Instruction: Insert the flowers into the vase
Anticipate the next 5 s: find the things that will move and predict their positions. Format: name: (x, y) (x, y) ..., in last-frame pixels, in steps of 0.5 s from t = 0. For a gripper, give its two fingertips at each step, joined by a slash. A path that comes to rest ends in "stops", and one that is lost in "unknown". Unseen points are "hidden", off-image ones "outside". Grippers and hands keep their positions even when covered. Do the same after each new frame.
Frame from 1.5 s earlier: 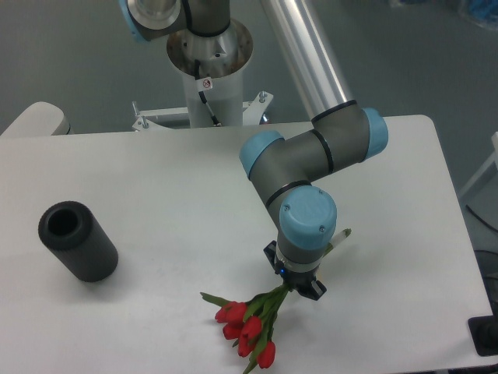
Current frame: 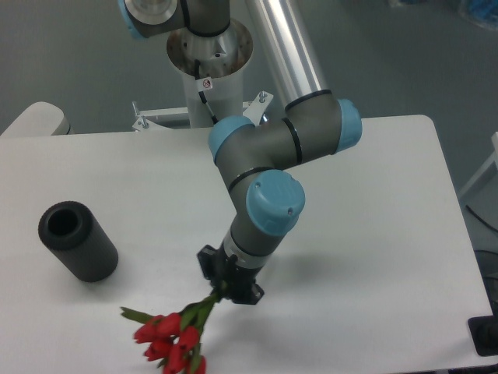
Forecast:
red tulip bouquet: (184, 326) (104, 313) (26, 280) (15, 216) (9, 187) (10, 191) (12, 196) (14, 203) (20, 221) (28, 217) (30, 214)
gripper: (222, 297)/(219, 294) (136, 288)/(135, 287) (56, 257)/(55, 255) (1, 213)/outside (5, 198)/(3, 193) (8, 200)/(6, 195) (12, 212)/(11, 205) (23, 216)/(21, 204) (37, 225)/(33, 206) (68, 240)/(58, 203) (114, 249)/(95, 204)

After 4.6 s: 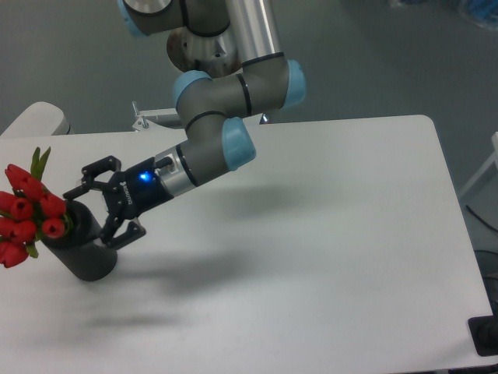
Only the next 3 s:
gripper: (80, 244)/(67, 200) (129, 252)/(108, 207) (217, 279)/(186, 240) (282, 306)/(247, 272) (312, 303)/(277, 270) (328, 302)/(294, 269) (335, 297)/(307, 261)

